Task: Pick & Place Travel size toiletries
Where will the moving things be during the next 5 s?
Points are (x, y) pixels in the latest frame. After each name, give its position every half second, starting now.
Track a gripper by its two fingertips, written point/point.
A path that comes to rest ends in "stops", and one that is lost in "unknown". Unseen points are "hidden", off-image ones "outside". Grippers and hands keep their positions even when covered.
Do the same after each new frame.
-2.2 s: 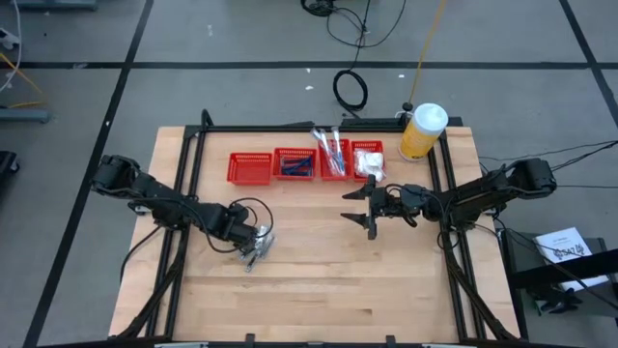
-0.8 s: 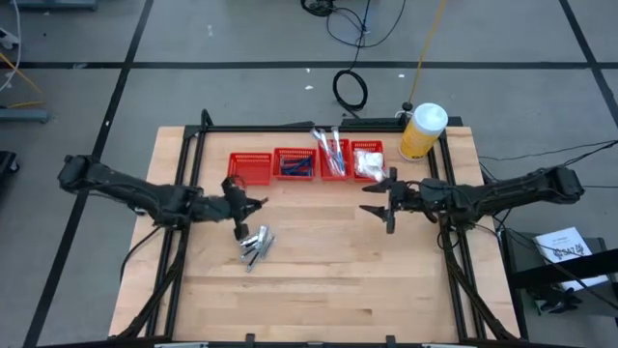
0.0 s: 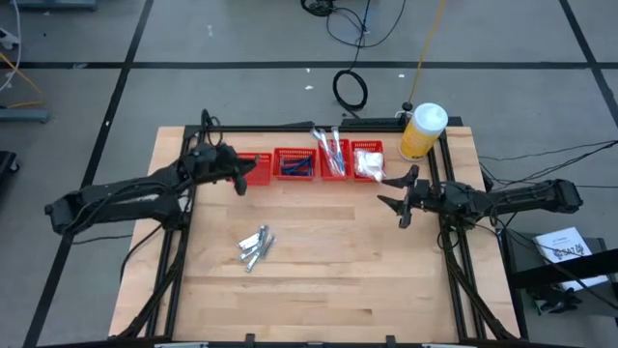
robot's left gripper: (255, 162)/(256, 164) (253, 167)/(254, 168) (253, 168)/(255, 169) (250, 166)/(255, 170) (254, 162)/(261, 172) (252, 209)/(256, 221) (238, 230)/(244, 242) (239, 231)/(245, 242) (239, 219)/(245, 232) (247, 218)/(250, 232) (247, 220)/(250, 233)

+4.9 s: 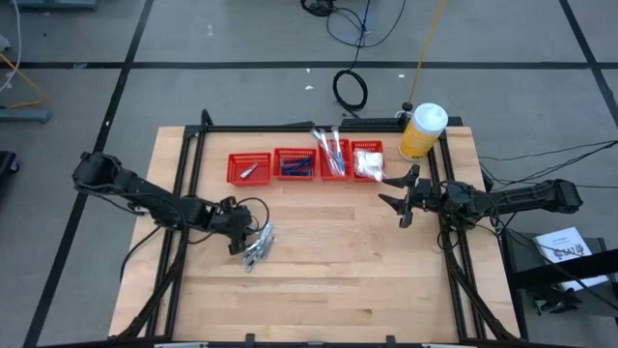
silver toiletry tube: (249, 240) (250, 239) (253, 230) (256, 221) (257, 201) (256, 164) (254, 162) (255, 172) stops
robot's left gripper: (247, 221)/(250, 234) (249, 224)/(251, 234) (250, 229)/(251, 230) (254, 225)/(254, 226) (261, 205)/(262, 206) (256, 166)/(257, 167) (252, 163)/(252, 163) (253, 172)/(254, 174) (251, 163)/(257, 172) (249, 175)/(255, 188) (256, 226)/(262, 239)

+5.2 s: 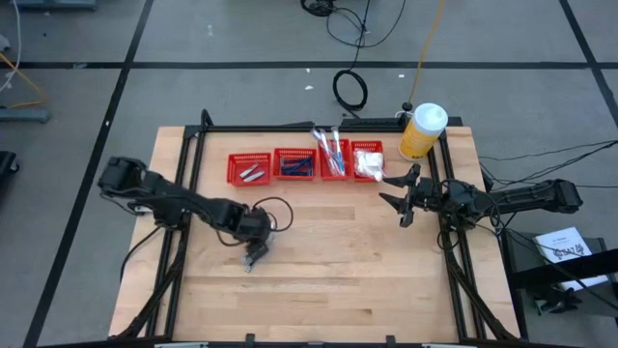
robot's left gripper: (254, 232)/(261, 244) (246, 217)/(255, 228) (263, 209)/(268, 223) (267, 211)/(271, 225) (266, 218)/(269, 231) (271, 224)/(271, 226) (272, 217)/(272, 219) (253, 178)/(254, 180) (247, 161)/(248, 163) (249, 167)/(251, 171) (236, 165)/(245, 177)

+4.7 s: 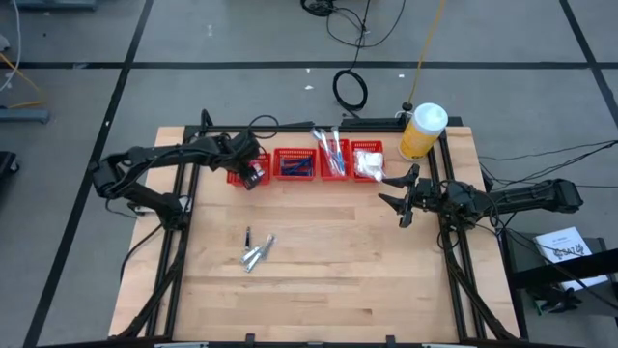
robot's left gripper: (246, 164)/(252, 172) (237, 177)/(247, 189) (238, 226)/(250, 232) (237, 234)/(248, 237) (240, 241)/(250, 244) (240, 239)/(242, 240) (259, 220)/(260, 221) (258, 181)/(259, 182) (244, 169)/(246, 170) (250, 171)/(253, 174) (239, 168)/(249, 178)

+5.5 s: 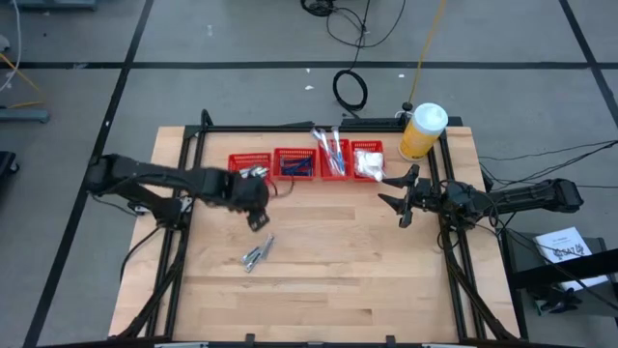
silver toiletry tube: (267, 246) hidden hidden hidden hidden hidden hidden (255, 169) stops
robot's left gripper: (254, 196)/(263, 208) (263, 235)/(272, 248) (259, 239)/(269, 251) (270, 238)/(272, 241) (286, 234)/(286, 235) (277, 219)/(277, 220) (255, 177)/(255, 178) (251, 164)/(252, 164) (246, 161)/(250, 164) (243, 163)/(249, 169) (239, 173)/(249, 182)

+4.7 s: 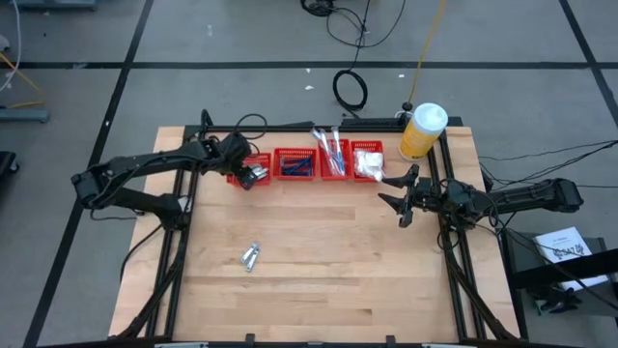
silver toiletry tube: (249, 253) (249, 253) (249, 253) (249, 253) hidden hidden hidden hidden hidden (266, 225) (278, 195)
robot's left gripper: (242, 165)/(250, 172) (243, 190)/(252, 200) (238, 232)/(247, 242) (242, 246)/(250, 256) (234, 234)/(243, 244) (222, 240)/(234, 247) (213, 248)/(224, 256) (203, 256)/(215, 265) (217, 251)/(219, 252) (266, 228)/(266, 230) (285, 203)/(285, 205)

